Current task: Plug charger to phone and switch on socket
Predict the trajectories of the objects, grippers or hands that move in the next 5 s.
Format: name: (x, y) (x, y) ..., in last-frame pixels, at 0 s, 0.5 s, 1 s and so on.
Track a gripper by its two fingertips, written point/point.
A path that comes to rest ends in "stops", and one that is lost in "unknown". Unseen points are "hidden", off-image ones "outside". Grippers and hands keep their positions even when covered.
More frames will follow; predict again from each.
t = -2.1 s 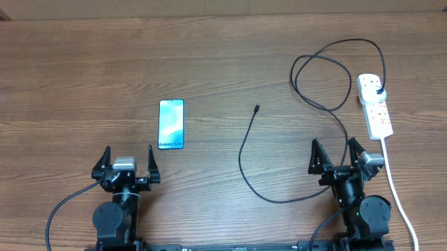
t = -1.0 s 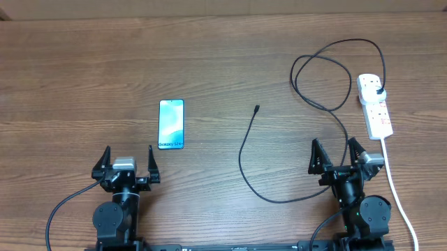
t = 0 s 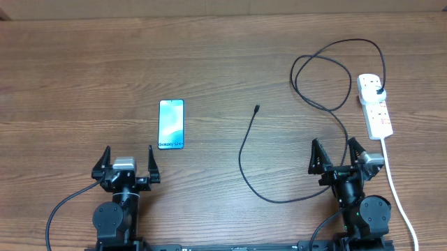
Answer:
robot's left gripper: (111, 148)/(150, 147) (111, 148)/(150, 147) (112, 148)/(150, 147) (105, 145)/(145, 143) (105, 132)/(147, 133) (106, 115)/(148, 117) (108, 100)/(150, 100) (132, 96)/(168, 94) (149, 110)/(184, 107) (151, 115)/(183, 113) (154, 113)/(186, 111)

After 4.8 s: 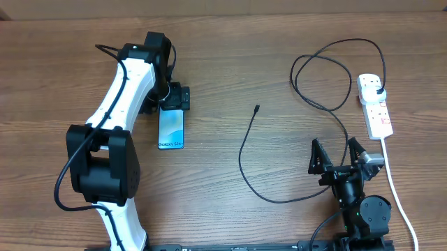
blue-screen Galaxy smartphone: (171, 124) (171, 124) (171, 124) (171, 124) (171, 124) (170, 125) (168, 124) (177, 114) (203, 116) (207, 122) (213, 139)
robot's left gripper: (153, 112)/(185, 109) (156, 120)/(187, 117) (157, 124)/(188, 121) (158, 123)/(188, 121) (158, 124)/(185, 123) (159, 125)/(182, 124) (157, 123)/(181, 122) (166, 114)/(191, 109) (193, 119)/(214, 108) (195, 126)/(217, 112) (196, 125)/(217, 110)

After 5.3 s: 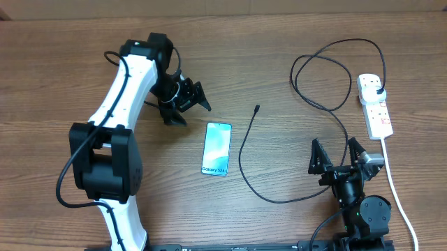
blue-screen Galaxy smartphone: (217, 149) (217, 149) (217, 149) (217, 149) (217, 149) (217, 149) (217, 149) (217, 151) (218, 153) (226, 150) (235, 144)
robot's left gripper: (187, 123)/(210, 109) (195, 124)/(227, 122) (199, 134)/(228, 137) (204, 138)/(232, 141) (205, 139)/(232, 143) (205, 140)/(232, 143) (205, 142)/(232, 145) (207, 142)/(230, 145) (208, 145)/(231, 147) (216, 143)/(239, 144) (224, 139)/(247, 134)

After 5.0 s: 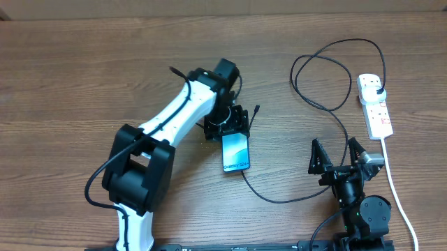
blue-screen Galaxy smartphone: (235, 144) (239, 136) (244, 128) (244, 119) (237, 109) (223, 100) (214, 95) (214, 94) (214, 94) (213, 97) (208, 103)
robot's left gripper: (224, 139)/(247, 134) (223, 132)/(241, 116) (232, 131)/(246, 111) (242, 129)/(253, 104) (231, 118)/(238, 92) (212, 107)/(215, 80) (212, 105)/(214, 78) (212, 105)/(214, 78) (211, 105)/(214, 78) (210, 107)/(213, 81) (208, 110)/(212, 84)
robot's right gripper: (316, 140)/(350, 139) (316, 140)/(350, 139) (316, 140)/(350, 139) (316, 140)/(350, 139) (316, 140)/(350, 139) (316, 140)/(350, 139) (316, 140)/(350, 139) (316, 140)/(350, 139) (318, 140)/(352, 139) (313, 142)/(347, 138) (302, 149)/(334, 142)

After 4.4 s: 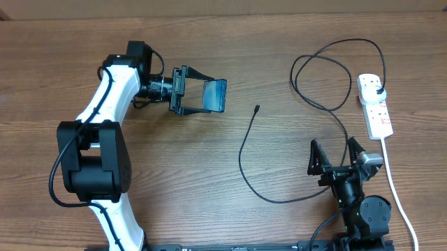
blue-screen Galaxy smartphone: (214, 96) (209, 102) (203, 108) (205, 113) (209, 118) (213, 122) (222, 128) (225, 130) (226, 130) (228, 130) (237, 122)
robot's left gripper: (210, 107)/(213, 80) (209, 109)/(212, 83) (200, 116)/(205, 92) (186, 124)/(195, 102) (193, 127)/(202, 105) (201, 131)/(210, 109) (212, 136)/(223, 115) (217, 138)/(227, 117) (218, 138)/(228, 117) (218, 137)/(229, 116) (213, 138)/(232, 111)
robot's right gripper: (315, 141)/(349, 139) (303, 149)/(335, 143) (294, 143)/(322, 135) (269, 131)/(286, 130) (246, 129)/(259, 136) (236, 126)/(248, 132) (235, 129)/(243, 133) (234, 131)/(239, 134) (236, 131)/(239, 132) (236, 130)/(237, 130) (240, 127)/(240, 127)

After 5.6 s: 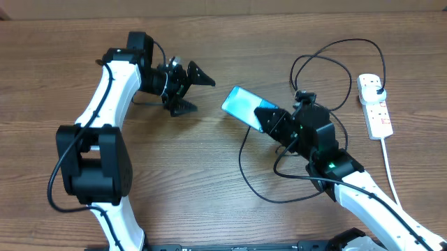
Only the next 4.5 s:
blue-screen Galaxy smartphone: (250, 109) (261, 69) (250, 65) (243, 69) (241, 67) (241, 66) (240, 66) (237, 67) (215, 72) (185, 86)
robot's left gripper: (198, 107)/(214, 83) (203, 80)/(217, 56) (221, 64)/(232, 41) (234, 60)/(241, 49) (235, 57)/(238, 52) (236, 57)/(238, 53) (237, 56)/(238, 54) (236, 55)/(236, 54) (212, 59)/(213, 59) (183, 77)/(183, 76)
robot's right gripper: (258, 111)/(258, 111) (269, 75)/(269, 76) (258, 73)/(258, 73) (246, 74)/(246, 74) (245, 73)/(245, 73) (246, 73)/(246, 73) (245, 74)/(245, 74) (245, 71)/(242, 79) (256, 78)/(259, 106) (260, 123)/(277, 134)

